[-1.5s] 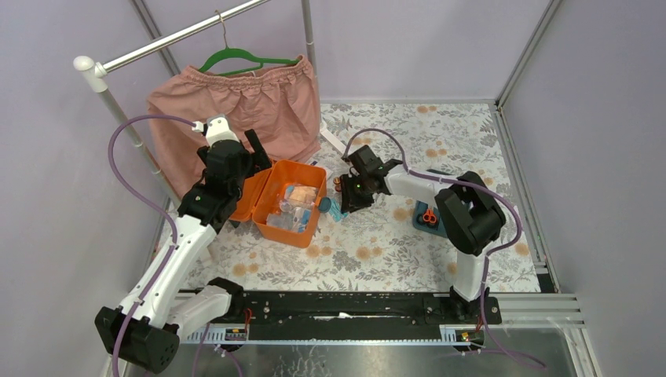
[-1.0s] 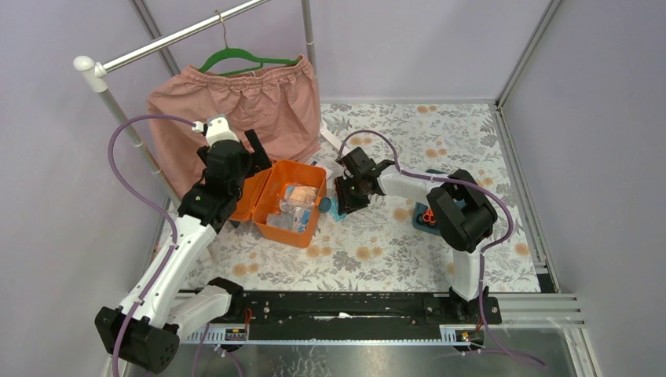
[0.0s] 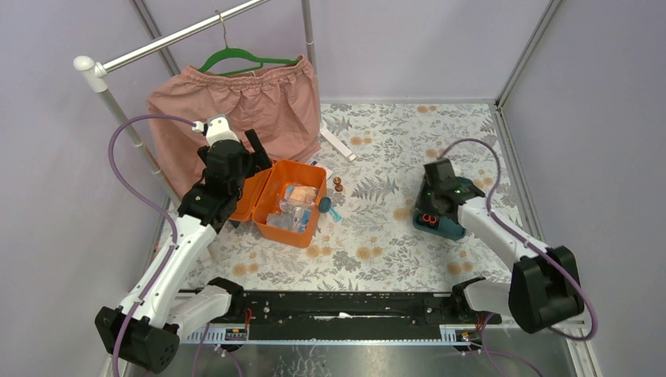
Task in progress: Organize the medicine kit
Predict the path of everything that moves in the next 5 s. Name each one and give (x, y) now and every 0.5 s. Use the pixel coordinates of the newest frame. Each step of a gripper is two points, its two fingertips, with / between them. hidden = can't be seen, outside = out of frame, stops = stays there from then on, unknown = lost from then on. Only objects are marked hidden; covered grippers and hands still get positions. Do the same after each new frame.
orange medicine case: (272, 199) (272, 199) (272, 199) (272, 199) (272, 199) (272, 199) (272, 199) (272, 199) (271, 199) (267, 199) (248, 204)
teal divided tray: (442, 204) (442, 204) (442, 204) (442, 204) (433, 202) (423, 199) (414, 197) stops
light blue sachet 1: (429, 216) (437, 219) (445, 222) (450, 224) (441, 221) (432, 217) (425, 215) stops
orange-handled scissors: (430, 207) (430, 207) (430, 207) (430, 207) (420, 205) (411, 204) (403, 202) stops
black-handled scissors: (425, 207) (425, 207) (425, 207) (425, 207) (416, 206) (406, 205) (399, 204) stops
robot's left gripper: (233, 160)/(264, 149) (233, 160)/(264, 149) (233, 160)/(264, 149) (233, 160)/(264, 149) (233, 160)/(264, 149) (234, 160)/(265, 149) (259, 163)/(289, 158) (300, 170)/(328, 174) (313, 182)/(332, 186) (320, 181)/(321, 182) (304, 185)/(304, 185)
robot's right gripper: (417, 207)/(417, 207) (449, 220)/(449, 220) (445, 223)/(449, 227) (450, 201)/(458, 206) (438, 209)/(447, 214) (430, 215)/(430, 215) (411, 202)/(417, 203) (400, 182)/(407, 183) (397, 190)/(404, 191) (396, 192)/(402, 193) (380, 190)/(387, 191)

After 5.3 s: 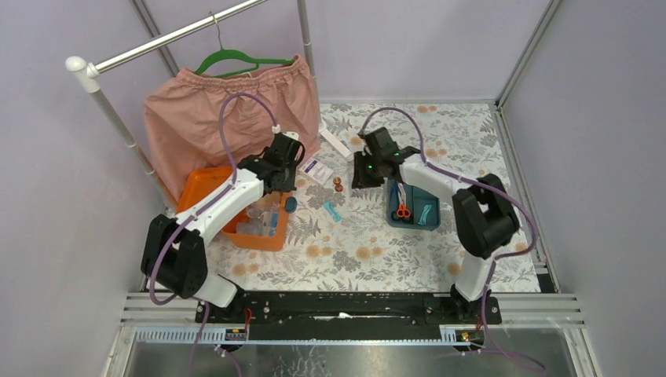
small red tin 1: (337, 181) (337, 181) (337, 181) (338, 180) hidden (418, 198) (423, 189) (424, 190) (424, 190) hidden hidden
robot's left gripper: (286, 185)/(286, 185) (282, 185)/(288, 186) (276, 184)/(294, 185) (276, 182)/(294, 184) (269, 181)/(293, 182) (265, 172)/(291, 173) (272, 164)/(298, 164) (295, 155)/(320, 156) (314, 153)/(340, 151) (316, 158)/(341, 146) (309, 171)/(331, 155)
robot's right gripper: (351, 186)/(358, 186) (332, 176)/(346, 174) (331, 181)/(345, 178) (336, 180)/(344, 177) (341, 179)/(348, 178) (399, 187)/(407, 188) (421, 187)/(429, 189) (416, 182)/(430, 186) (408, 176)/(421, 180) (408, 186)/(421, 191) (409, 191)/(422, 195)

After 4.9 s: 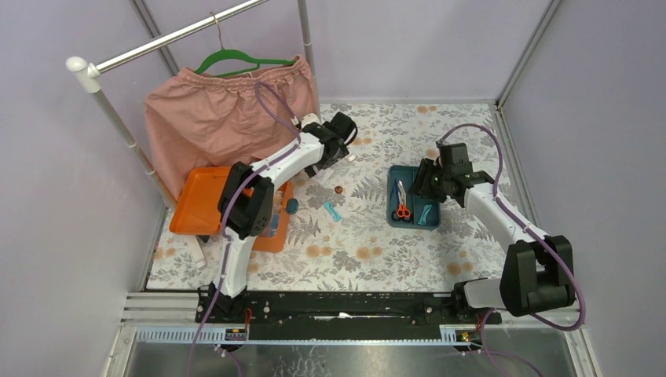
white gauze packet: (317, 171) (317, 171) (317, 171) (320, 172) (328, 171) (336, 169) (315, 175) (271, 198) (257, 213) (256, 220) (256, 219)
robot's left gripper: (310, 171)/(333, 155) (304, 176)/(324, 159) (305, 182)/(325, 164) (307, 182)/(326, 166) (309, 180)/(324, 167) (329, 172)/(346, 161) (309, 174)/(329, 162) (247, 205)/(266, 190) (243, 214)/(266, 201) (241, 203)/(268, 190) (256, 159)/(285, 149)
robot's right gripper: (409, 191)/(421, 195) (409, 192)/(424, 196) (410, 193)/(426, 198) (411, 194)/(426, 199) (411, 195)/(427, 200) (411, 195)/(427, 200) (410, 194)/(426, 199) (409, 193)/(426, 198) (408, 194)/(424, 199) (404, 191)/(421, 196) (342, 186)/(363, 183)

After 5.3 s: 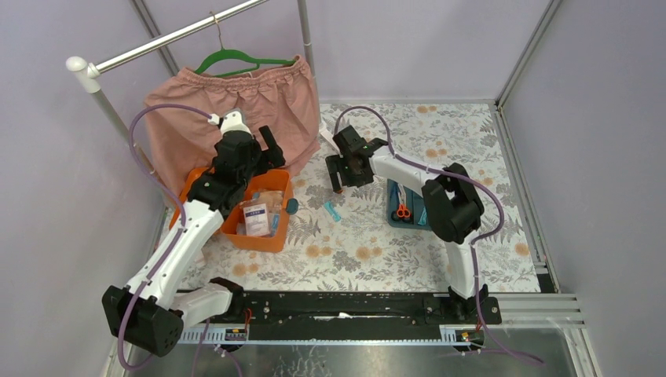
light blue sachet 2: (333, 212) (333, 212) (333, 212) (333, 212) (333, 212) (333, 212) (333, 212) (333, 212) (333, 212) (333, 212) (351, 209)
small red tin 2: (339, 190) (339, 190) (340, 190) hidden hidden (425, 183) (424, 181) hidden hidden hidden hidden
robot's right gripper: (335, 190)/(356, 185) (329, 191)/(348, 185) (335, 190)/(344, 187) (344, 189)/(351, 187) (417, 176)/(425, 177) (422, 182)/(430, 183) (416, 177)/(431, 179) (348, 189)/(365, 186) (329, 210)/(339, 207) stops

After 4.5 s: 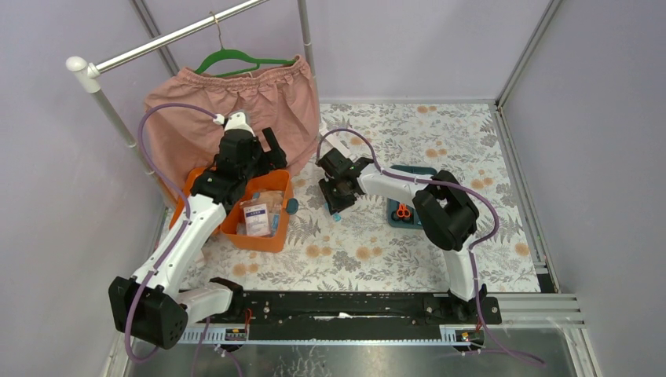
orange medicine case: (234, 207) (234, 207) (234, 207) (234, 207) (234, 207) (234, 207) (234, 207) (234, 207) (248, 206) (277, 206) (299, 205)
light blue sachet 2: (333, 212) (353, 209) (372, 205) (392, 201) (422, 213) stops
white gauze packet: (256, 219) (256, 219) (256, 219) (256, 219) (256, 219) (256, 219) (256, 219) (256, 219) (267, 219) (295, 221) (318, 220)
robot's left gripper: (255, 161)/(284, 152) (255, 162)/(284, 152) (256, 162)/(284, 153) (257, 162)/(285, 153) (259, 164)/(287, 154) (259, 164)/(287, 154) (260, 164)/(287, 155) (272, 189)/(300, 183) (294, 188)/(309, 188) (334, 190)/(337, 190) (354, 188)/(354, 188)
robot's right gripper: (330, 213)/(337, 210) (331, 214)/(336, 211) (333, 213)/(335, 213) (388, 200)/(390, 200) (424, 208)/(425, 208) (422, 211)/(427, 213) (415, 204)/(423, 206) (412, 198)/(420, 200) (412, 203)/(420, 204) stops

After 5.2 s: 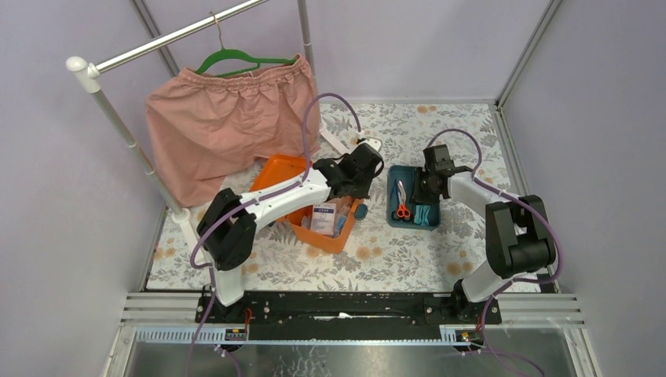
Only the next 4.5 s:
teal divided tray: (414, 197) (414, 197) (418, 194) (406, 187) (411, 197) (415, 208) (413, 212) (414, 210) (415, 209) (419, 200)
light blue sachet 2: (418, 215) (418, 214) (424, 209) hidden hidden (430, 220) (426, 225) (428, 225) (428, 224) (433, 216)
orange-handled scissors: (403, 202) (403, 200) (406, 195) (396, 182) (402, 186) (408, 194) (408, 196) (410, 197) (410, 196) (413, 186)
black-handled scissors: (399, 204) (399, 203) (402, 198) (393, 182) (398, 192) (404, 205) (402, 209) (404, 209) (404, 208) (407, 200)
robot's left gripper: (364, 190)/(364, 190) (363, 185)/(376, 190) (322, 142)/(339, 144) (267, 143)/(286, 141) (263, 142)/(283, 140) (267, 145)/(287, 143) (269, 149)/(288, 148) (259, 152)/(277, 149) stops
robot's right gripper: (410, 201)/(416, 203) (412, 203)/(413, 204) (415, 201)/(416, 201) (405, 181)/(405, 181) (415, 197)/(415, 197) (416, 214)/(416, 214) (409, 215)/(420, 218) (416, 194)/(422, 196) (414, 204)/(419, 205) (419, 207)/(419, 207)

